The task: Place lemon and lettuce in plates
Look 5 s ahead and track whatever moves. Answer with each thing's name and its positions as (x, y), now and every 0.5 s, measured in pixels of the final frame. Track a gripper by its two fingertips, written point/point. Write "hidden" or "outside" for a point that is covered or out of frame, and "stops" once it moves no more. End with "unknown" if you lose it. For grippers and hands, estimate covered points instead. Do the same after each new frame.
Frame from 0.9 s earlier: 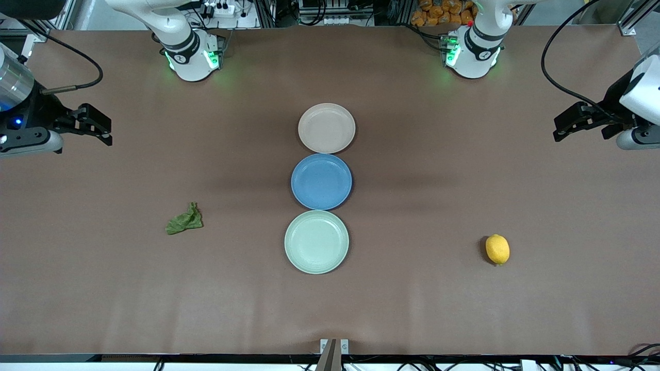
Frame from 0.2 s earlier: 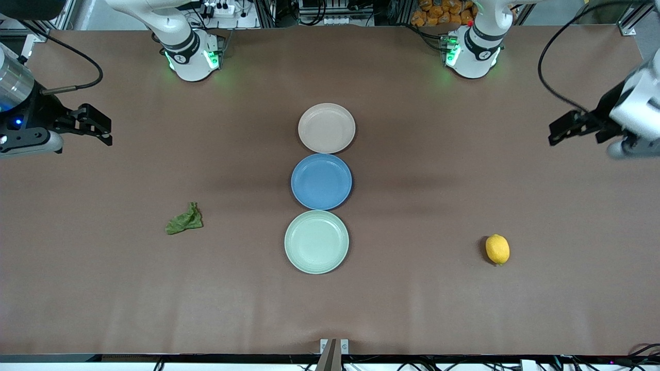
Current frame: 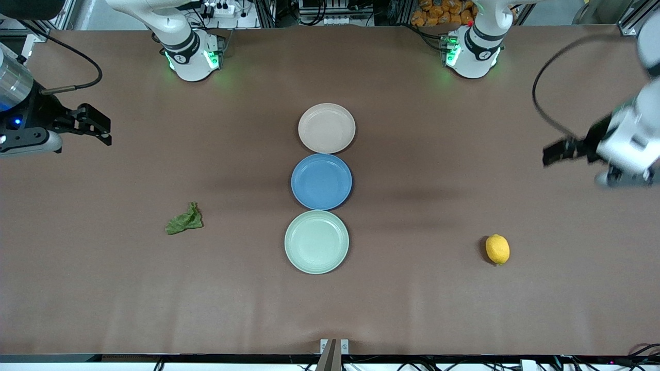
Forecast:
yellow lemon: (497, 248) (497, 248) (497, 248) (497, 248) (497, 248) (496, 250) (481, 226) hidden hidden hidden hidden
green lettuce leaf: (186, 220) (186, 220) (186, 220) (186, 220) (186, 220) (186, 220) (186, 220) (201, 221) (230, 223) (260, 225) (286, 230)
robot's left gripper: (545, 165)/(585, 162) (516, 223)/(550, 221) (491, 240)/(521, 239) (484, 248)/(513, 248) (480, 250)/(507, 251) (483, 252)/(502, 253) (469, 232)/(489, 233) (432, 191)/(452, 188) (390, 158)/(410, 152) (353, 126)/(373, 120) (337, 122)/(355, 117)
robot's right gripper: (64, 149)/(109, 141) (80, 159)/(122, 152) (131, 199)/(164, 193) (156, 216)/(184, 212) (168, 217)/(196, 213) (174, 220)/(200, 216) (180, 219)/(196, 216) (189, 215)/(190, 215) (211, 216)/(212, 216) (262, 221)/(263, 221) (298, 230)/(299, 230)

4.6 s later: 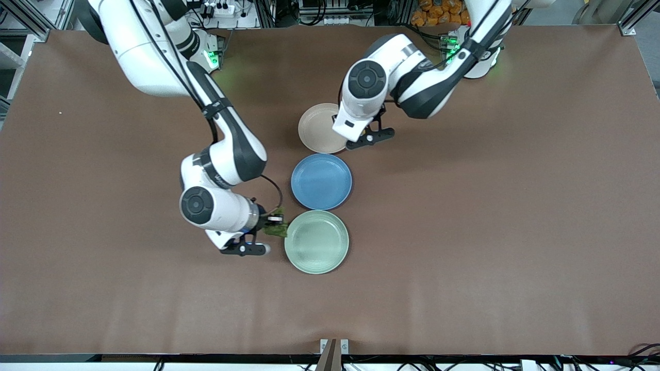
green lettuce leaf: (271, 227) (291, 231) (312, 236) (323, 243) stops
robot's left gripper: (346, 124)/(365, 118) (333, 123)/(351, 117) (321, 131)/(338, 125) (317, 133)/(332, 127) (313, 137)/(329, 130) (307, 139)/(330, 131) (305, 140)/(331, 131) (346, 155)/(378, 148) (425, 180)/(463, 172) (493, 186)/(533, 182) (536, 167)/(579, 166)
robot's right gripper: (275, 222)/(276, 222) (305, 232)/(306, 233) (309, 233)/(317, 234) (298, 232)/(324, 235) (262, 227)/(290, 229) (196, 217)/(227, 219) (119, 190)/(156, 187) (80, 158)/(123, 156) (52, 145)/(98, 143) (49, 147)/(97, 144) (55, 146)/(101, 142)

